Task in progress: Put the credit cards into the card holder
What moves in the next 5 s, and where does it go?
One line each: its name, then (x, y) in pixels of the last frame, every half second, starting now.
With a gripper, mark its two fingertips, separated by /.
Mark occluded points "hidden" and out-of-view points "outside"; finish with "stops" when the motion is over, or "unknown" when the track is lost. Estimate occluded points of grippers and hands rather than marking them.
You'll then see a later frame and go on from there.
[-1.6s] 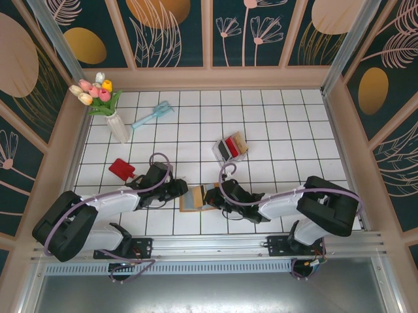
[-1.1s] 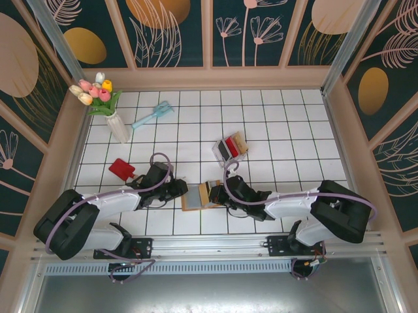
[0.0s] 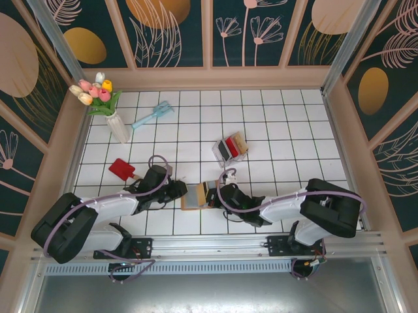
gold credit card with black stripe: (203, 194) (203, 195) (203, 196) (203, 197) (202, 197) (196, 198) (195, 198) stops
robot's right gripper: (209, 192)/(209, 192) (207, 193)/(207, 193) (203, 194)/(205, 195) (203, 197)/(207, 198) (207, 198)/(208, 198) (200, 198)/(201, 198) (203, 197)/(206, 198) (196, 196)/(198, 197) (201, 195)/(204, 196) (198, 195)/(202, 196) (214, 189)/(225, 190)

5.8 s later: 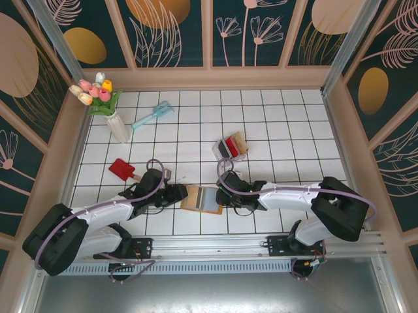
orange card holder: (202, 199) (202, 199) (203, 199) (203, 199) (203, 198) (200, 195) (198, 193) stops
gold credit card with black stripe: (193, 197) (194, 197) (194, 197) (194, 198) (194, 197) (191, 194) (190, 191) (190, 188) stops
robot's left gripper: (180, 197)/(188, 193) (184, 198)/(189, 196) (190, 195)/(192, 194) (188, 194)/(189, 194) (188, 194)/(188, 194) (186, 193)/(186, 193) (184, 186)/(185, 185) (187, 182)/(188, 182) stops
robot's right gripper: (220, 197)/(227, 197) (221, 197)/(226, 198) (219, 196)/(224, 197) (217, 195)/(225, 196) (222, 197)/(225, 197) (236, 195)/(241, 196) (220, 192)/(228, 190) (217, 200)/(228, 190) (210, 204)/(218, 193) (206, 204)/(212, 193) (209, 197)/(210, 196)

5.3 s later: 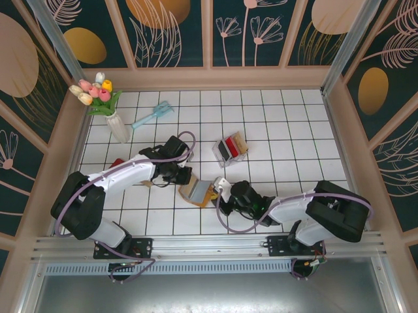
orange card holder: (197, 190) (197, 189) (196, 189) (196, 188) (196, 188) (199, 188) (203, 189) (206, 190) (204, 191) stops
robot's left gripper: (186, 180)/(187, 180) (185, 178)/(186, 178) (183, 182)/(184, 182) (183, 181)/(185, 181) (183, 181)/(184, 181) (185, 181)/(186, 181) (200, 181)/(208, 181) (207, 188)/(214, 186) (202, 185)/(209, 183) (191, 188)/(200, 185) (192, 191)/(198, 190)
robot's right gripper: (212, 197)/(213, 195) (213, 192)/(220, 187) (199, 178)/(211, 181) (204, 184)/(211, 185) (210, 185)/(213, 186) (214, 183)/(214, 183) (220, 183)/(220, 183) (218, 182)/(218, 182) (212, 187)/(212, 187) stops

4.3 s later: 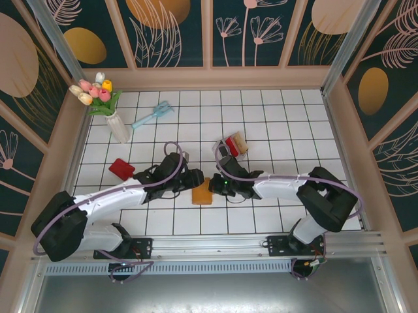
robot's left gripper: (194, 180)/(202, 178) (191, 191)/(198, 189) (192, 191)/(199, 189) (193, 190)/(199, 189) (193, 190)/(199, 189) (193, 190)/(199, 189) (193, 190)/(199, 189) (193, 190)/(199, 189) (193, 190)/(199, 189) (192, 190)/(198, 189) (190, 187)/(197, 186)

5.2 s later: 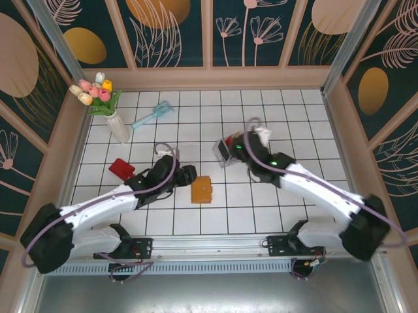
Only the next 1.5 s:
robot's left gripper: (181, 173)/(194, 171) (110, 160)/(133, 148) (104, 151)/(127, 144) (105, 146)/(128, 139)
robot's right gripper: (236, 145)/(254, 150) (292, 152)/(314, 160) (280, 142)/(303, 145) (284, 140)/(306, 144)

